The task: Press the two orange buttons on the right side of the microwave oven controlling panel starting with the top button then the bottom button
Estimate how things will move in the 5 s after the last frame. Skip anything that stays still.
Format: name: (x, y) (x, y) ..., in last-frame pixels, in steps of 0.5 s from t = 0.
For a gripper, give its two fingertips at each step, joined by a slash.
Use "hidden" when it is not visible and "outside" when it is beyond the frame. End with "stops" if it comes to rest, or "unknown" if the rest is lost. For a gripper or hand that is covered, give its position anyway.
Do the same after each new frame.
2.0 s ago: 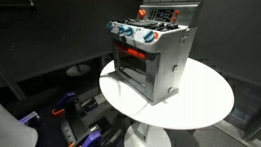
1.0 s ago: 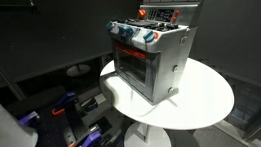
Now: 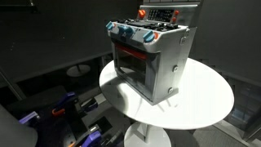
black robot gripper: outside outside outside outside (161, 1)/(170, 3) (163, 1)/(172, 3) (165, 0)/(174, 2) (170, 3)/(178, 5) (172, 6)/(181, 11) (172, 10)/(179, 15) (173, 10)/(180, 17)

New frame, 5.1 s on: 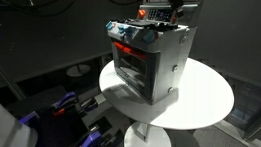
black robot gripper: (174, 10)/(180, 17) (175, 11)/(182, 18) (176, 12)/(182, 20) (176, 11)/(183, 18) (176, 11)/(183, 17) (174, 12)/(180, 17) (171, 15)/(177, 18) (170, 17)/(177, 19) stops

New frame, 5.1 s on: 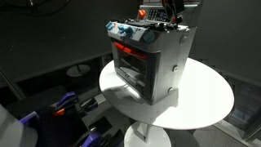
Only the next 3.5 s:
black robot gripper: (170, 18)/(179, 22) (171, 20)/(181, 25) (172, 21)/(181, 25) (173, 21)/(182, 26) (173, 20)/(182, 26) (170, 17)/(179, 22) (160, 9)/(171, 12) outside

